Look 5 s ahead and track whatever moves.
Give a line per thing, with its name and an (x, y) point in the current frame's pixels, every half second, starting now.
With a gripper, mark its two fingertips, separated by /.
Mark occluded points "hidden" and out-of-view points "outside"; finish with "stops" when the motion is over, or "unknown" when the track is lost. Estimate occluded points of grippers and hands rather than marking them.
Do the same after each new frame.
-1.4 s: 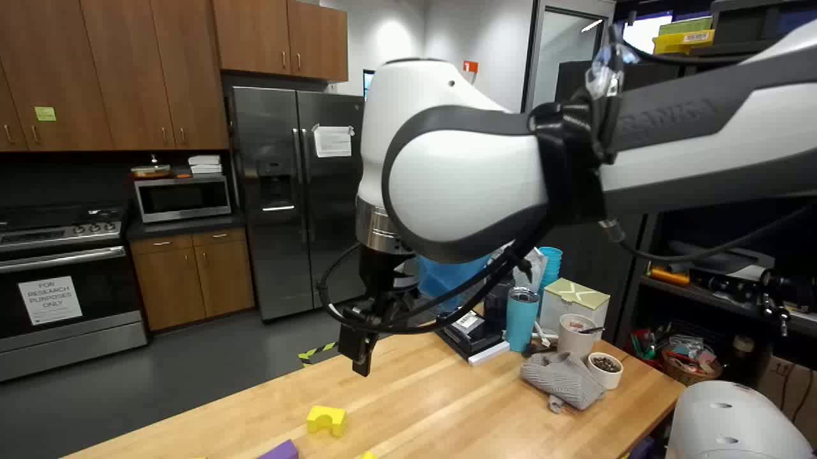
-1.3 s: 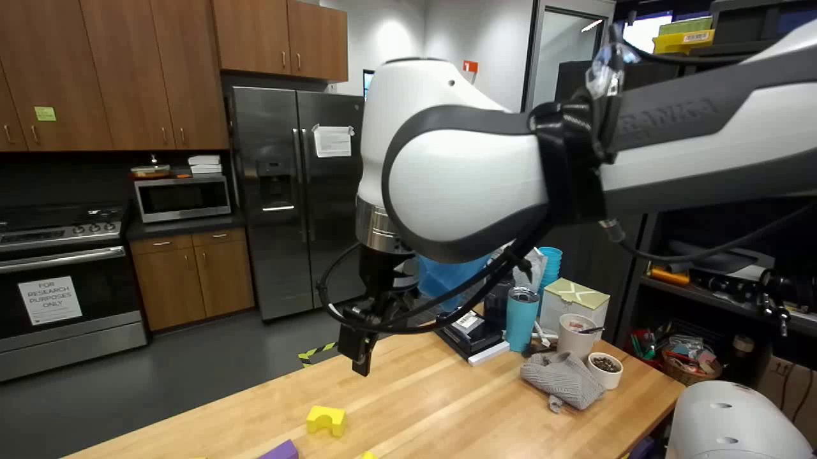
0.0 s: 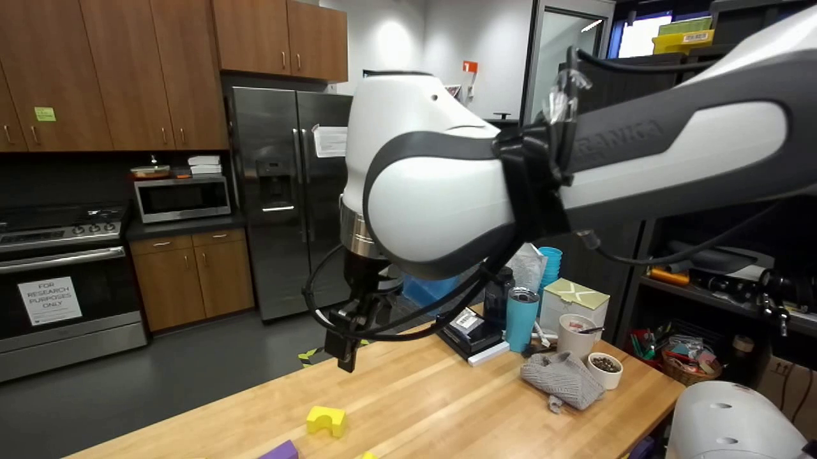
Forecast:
gripper: (380, 328)/(348, 368) (343, 341)/(318, 386) (341, 351)/(322, 393) (343, 353)/(326, 393) (337, 364)/(317, 401) (335, 366)/(316, 404) (329, 368)/(315, 403) (328, 371)/(317, 404) (334, 379)/(323, 411) (339, 389)/(329, 420) (340, 397)/(332, 427)

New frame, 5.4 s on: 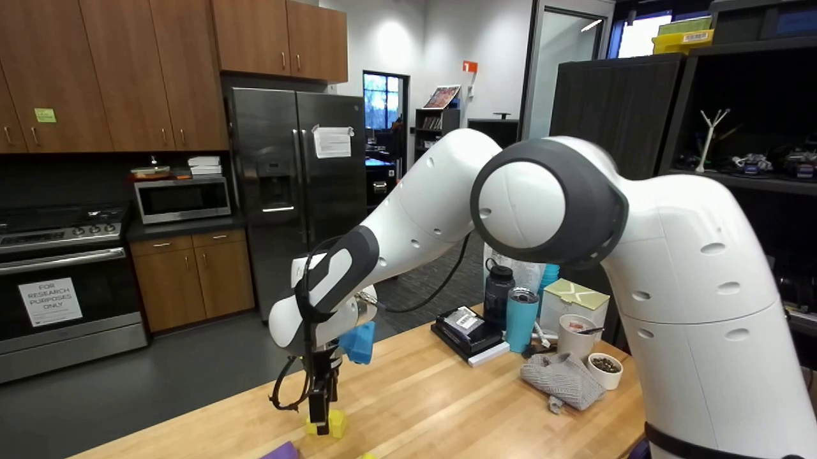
yellow arch block: (325, 421) (325, 421) (325, 421) (325, 421) (326, 421) (326, 420) (325, 409) (324, 383) (315, 380) hidden hidden
gripper: (333, 402)/(326, 432) (329, 401)/(323, 429) (330, 397)/(324, 424) (335, 400)/(328, 426) (336, 404)/(328, 426) (333, 412)/(330, 419) (330, 400)/(327, 407) (327, 375)/(323, 385) (317, 384)/(315, 395) (305, 423)/(302, 438) (298, 407)/(296, 421)

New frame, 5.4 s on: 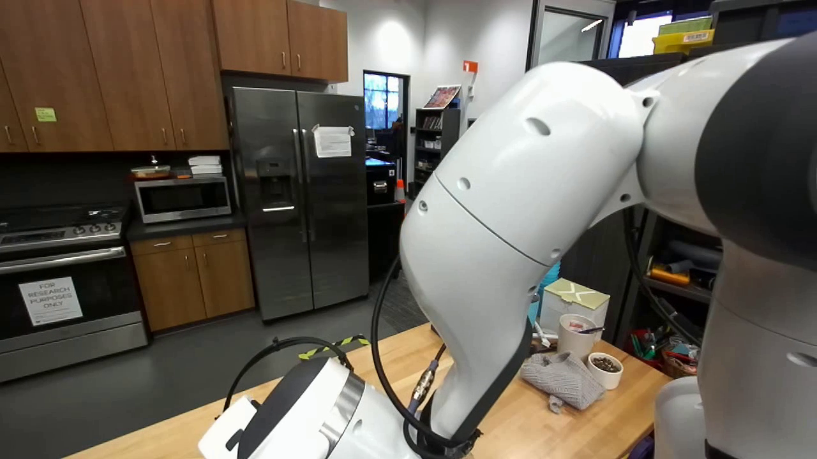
yellow arch block: hidden hidden hidden hidden hidden hidden (271, 395) (283, 402) (279, 415) (277, 423) (276, 430)
gripper: (294, 409)/(293, 424) (278, 421)/(278, 435) (257, 411)/(258, 424) (255, 408)/(255, 422) (254, 411)/(253, 424) (254, 411)/(253, 424) (272, 387)/(272, 399) (285, 395)/(285, 406) (281, 404)/(281, 416) (278, 416)/(278, 427) (277, 421)/(278, 433)

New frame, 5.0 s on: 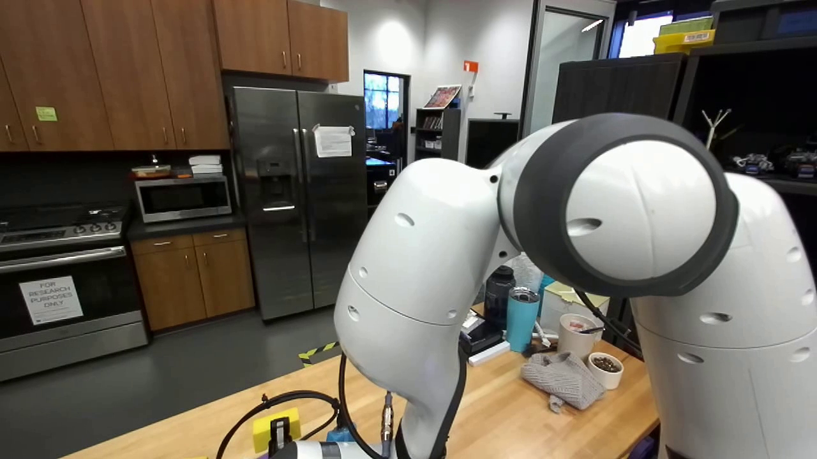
yellow arch block: (276, 430) (272, 435) (269, 440) (268, 443) (267, 446) (267, 448) (266, 449) (266, 450) (267, 447) stops
gripper: (277, 421)/(278, 433) (271, 431)/(271, 444) (269, 434)/(270, 447) (269, 435)/(270, 447) (268, 437)/(269, 450) (268, 439)/(268, 451) (267, 441)/(268, 454) (268, 440)/(268, 452) (268, 438)/(268, 450) stops

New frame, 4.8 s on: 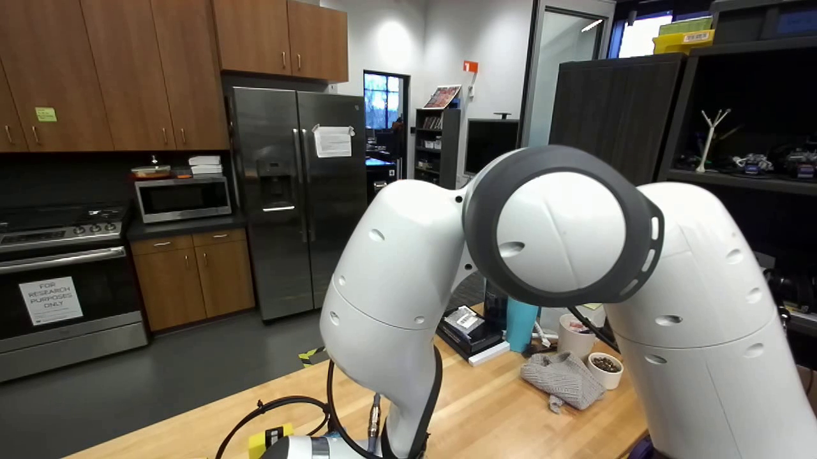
gripper: (272, 435)/(273, 447) (273, 437)/(274, 449) (274, 439)/(275, 452) (274, 441)/(275, 453) (274, 441)/(275, 454) (275, 441)/(275, 453) (274, 436)/outside (274, 427)/outside (274, 426)/outside (282, 435)/outside (294, 430)/outside

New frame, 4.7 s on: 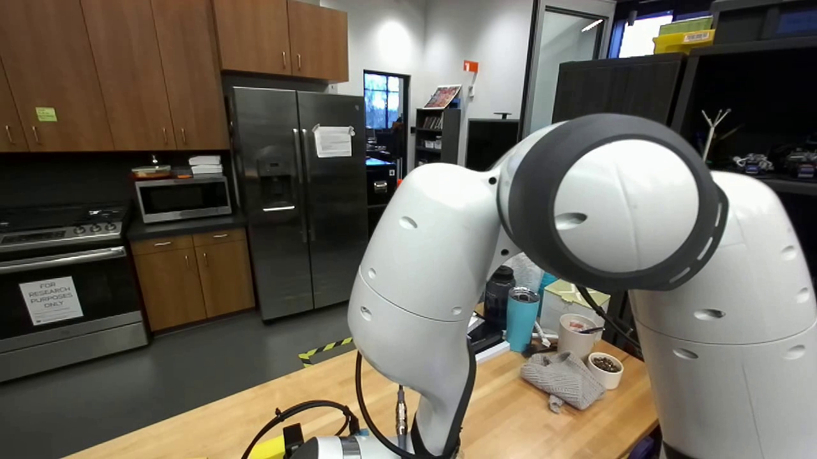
gripper: (289, 434)/outside (295, 427)/outside (292, 431)/(295, 457) (291, 441)/(291, 442) (292, 440)/(292, 441) (293, 442)/(293, 442) (298, 448)/(298, 449) (296, 458)/(296, 458) outside (283, 458)/outside outside

